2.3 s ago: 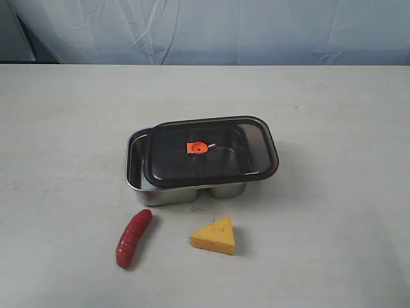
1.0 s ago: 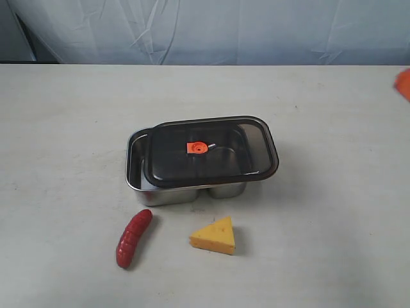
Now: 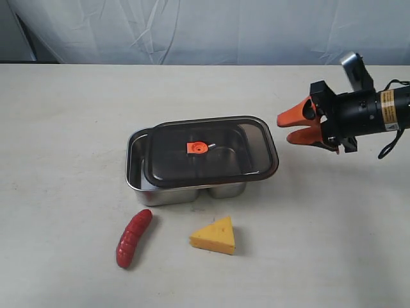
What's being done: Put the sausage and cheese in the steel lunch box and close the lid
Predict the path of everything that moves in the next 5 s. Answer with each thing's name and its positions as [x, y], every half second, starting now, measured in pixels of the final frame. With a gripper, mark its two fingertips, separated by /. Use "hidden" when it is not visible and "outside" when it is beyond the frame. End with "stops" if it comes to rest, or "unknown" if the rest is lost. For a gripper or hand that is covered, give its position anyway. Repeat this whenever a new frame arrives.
dark translucent lid with orange valve: [211, 151] [210, 151] [199, 149] [210, 100] [247, 26] [305, 42] [343, 121] [334, 196] [328, 219] [327, 223] [327, 223]
robot's right gripper: [275, 121]/[288, 138] [253, 149]/[264, 160] [250, 141]/[255, 148] [258, 78]/[262, 84] outside outside [355, 150]/[361, 138] [338, 242]/[346, 229] [305, 262]/[332, 233] [203, 235]/[231, 205] [191, 259]/[206, 222]

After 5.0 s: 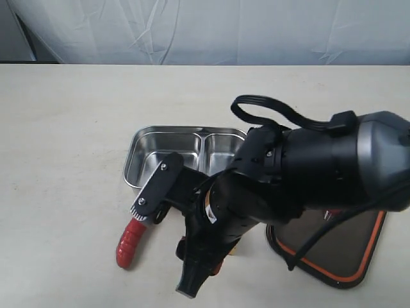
yellow cheese wedge: [215, 237] [215, 237] [229, 255] [240, 252] [240, 252] [240, 252] [240, 252] [241, 251] [239, 250] [237, 235] [231, 167]
robot's right gripper: [191, 259]/[206, 222] [200, 258]/[208, 220] [205, 264]/[212, 230] [209, 247]/[209, 246] [174, 230]/[175, 229] [201, 248]/[220, 224] [225, 253]/[252, 212] [227, 245]/[254, 210] [242, 264]/[259, 241] [231, 254]/[251, 233] [231, 155]/[255, 143]

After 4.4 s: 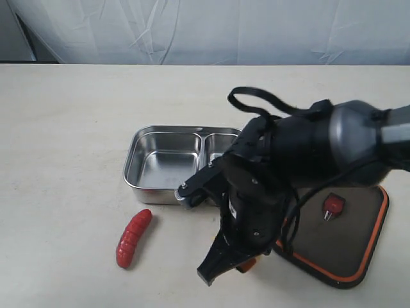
yellow cheese wedge: [238, 249] [232, 181] [225, 148] [221, 156] [221, 157] [218, 153] [218, 151] [223, 167] [227, 177] stops
robot's right gripper: [237, 263]/[256, 242] [227, 161]/[251, 148] [219, 166]/[239, 155] [215, 173]/[235, 162] [215, 173]/[235, 161] [211, 169]/[231, 158] [210, 168]/[230, 157] [211, 173]/[243, 160] [122, 211]/[162, 201] [114, 239]/[152, 232] [122, 248]/[145, 243]

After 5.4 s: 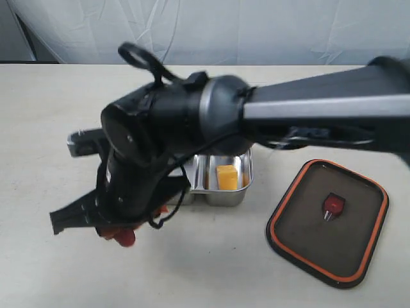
dark translucent lid with orange valve: [327, 223] [327, 223] [327, 223] [327, 223] [327, 223] [322, 220] [322, 207] [328, 189] [316, 179] [221, 145] [160, 142]
red sausage: [128, 218] [162, 153] [161, 165] [157, 166] [157, 166] [157, 166] [157, 166] [157, 166] [157, 166] [157, 166] hidden
robot's right gripper: [109, 235]/[134, 226] [154, 154]/[174, 146] [154, 171]/[189, 153] [202, 187]/[240, 167] [249, 240]/[284, 221] [252, 238]/[264, 232] [255, 230]/[264, 227] [291, 199]/[294, 198] [290, 190]/[293, 189] [191, 157]/[194, 157] [124, 154]/[127, 153]

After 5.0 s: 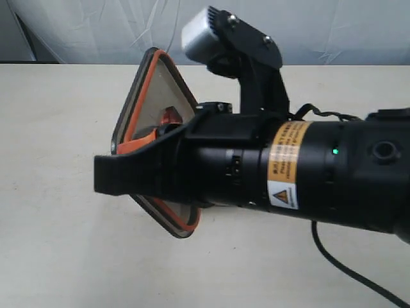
dark translucent lid with orange valve: [160, 142] [64, 117] [66, 109] [67, 101] [56, 106] [41, 114] [39, 125] [39, 137] [40, 148] [40, 144] [40, 135]
robot's left gripper: outside outside/[4, 183] outside/[8, 190] outside outside outside outside outside outside outside outside
robot's right gripper: [124, 154]/[127, 153] [6, 126]/[11, 126] outside outside [65, 141]/[65, 141] [221, 66]/[221, 66] [173, 107]/[173, 107] [108, 96]/[138, 128] [121, 116]/[141, 134] [122, 118]/[142, 138] [95, 95]/[113, 117]

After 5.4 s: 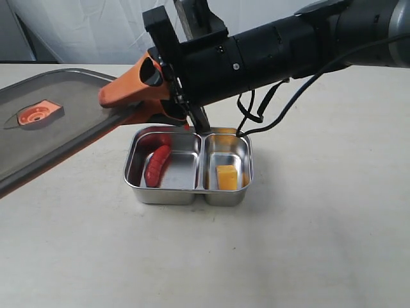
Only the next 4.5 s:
dark translucent lid with orange valve: [40, 128] [49, 127] [58, 125] [77, 119] [139, 95] [202, 72] [191, 56] [147, 35] [158, 74] [167, 105]
robot's right gripper: [98, 99]/[113, 117] [96, 95]/[110, 110] [100, 65]/[111, 75] [114, 56]/[123, 63] [222, 91]/[230, 98] [233, 51]/[241, 59] [222, 37]/[230, 46] [181, 7]/[192, 14] [211, 57]/[214, 65] [205, 119]/[209, 126]

